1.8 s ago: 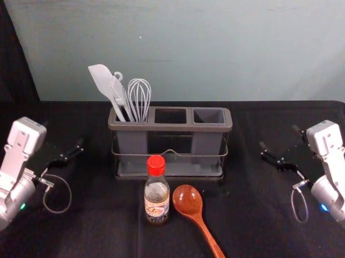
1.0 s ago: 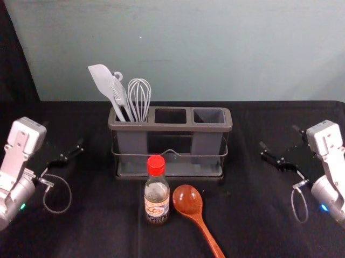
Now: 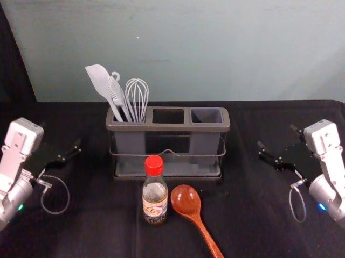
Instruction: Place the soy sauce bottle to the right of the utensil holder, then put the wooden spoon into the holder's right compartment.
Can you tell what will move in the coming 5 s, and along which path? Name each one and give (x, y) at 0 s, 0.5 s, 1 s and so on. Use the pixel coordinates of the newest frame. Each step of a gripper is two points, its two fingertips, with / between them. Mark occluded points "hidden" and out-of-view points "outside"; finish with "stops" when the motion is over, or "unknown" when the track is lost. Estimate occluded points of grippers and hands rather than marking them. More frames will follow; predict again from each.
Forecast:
robot's right gripper: (262, 144)/(292, 128) (262, 144)/(292, 128) (277, 141)/(313, 123) (276, 182)/(307, 155) (239, 210)/(261, 174) (188, 204)/(207, 168) (160, 193)/(178, 161) (148, 185)/(166, 154) (143, 178)/(161, 148) (141, 176)/(159, 147) (142, 175)/(158, 148)

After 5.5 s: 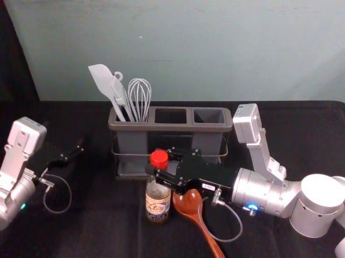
soy sauce bottle with red cap: (158, 189) (168, 188) (185, 186) (244, 179) (268, 166) (258, 146) (249, 138) (246, 138) stops
robot's right gripper: (146, 168)/(154, 153) (145, 168)/(152, 156) (182, 164)/(190, 151) (250, 158)/(259, 147) (267, 145)/(277, 136) (254, 119)/(264, 112) (245, 110)/(254, 104) (242, 111)/(252, 105) (240, 115)/(250, 109) (238, 116)/(252, 107) (233, 120)/(258, 104)

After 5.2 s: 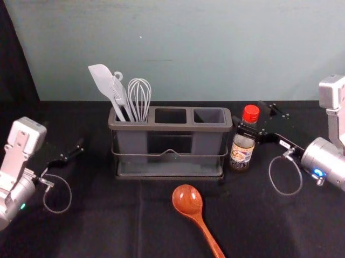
robot's right gripper: (233, 120)/(258, 104) (238, 110)/(265, 92) (246, 110)/(274, 87) (215, 154)/(241, 127) (190, 203)/(214, 178) (183, 214)/(207, 190) (177, 208)/(202, 187) (173, 207)/(198, 186) stops

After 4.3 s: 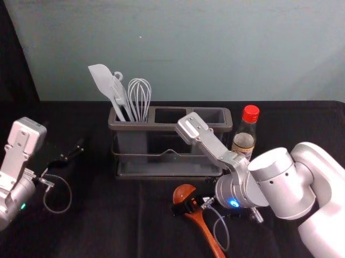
wooden spoon: (198, 218) (198, 218) (198, 218) (198, 214) (198, 210) (198, 188) (201, 159) (211, 115) (212, 72) (207, 52) (206, 56)
robot's right gripper: (171, 208)/(195, 187) (172, 208)/(197, 188) (172, 208)/(196, 188) (174, 207)/(194, 189) (172, 200)/(193, 182) (169, 172)/(192, 153) (173, 138)/(198, 114) (187, 94)/(217, 66) (186, 41)/(217, 14) (179, 25)/(208, 0) (178, 33)/(204, 11)

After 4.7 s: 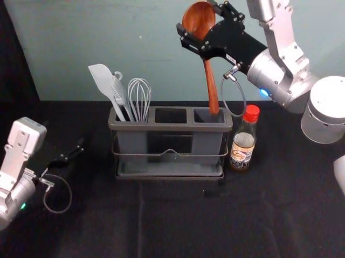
wooden spoon: (205, 51) (206, 59) (206, 68) (206, 77) (207, 94) (208, 111) (208, 120) (207, 122) (202, 119) stops
robot's right gripper: (179, 27)/(207, 4) (176, 36)/(202, 14) (178, 45)/(203, 22) (186, 56)/(210, 33) (190, 75)/(213, 52) (191, 95)/(213, 74) (190, 102)/(212, 81) (190, 103)/(212, 81) (188, 106)/(214, 80) (192, 104)/(220, 79) (213, 122)/(249, 102)

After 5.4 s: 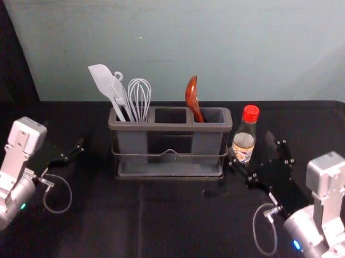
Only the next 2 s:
robot's right gripper: (229, 150)/(266, 135) (236, 163)/(273, 152) (239, 165)/(274, 156) stops

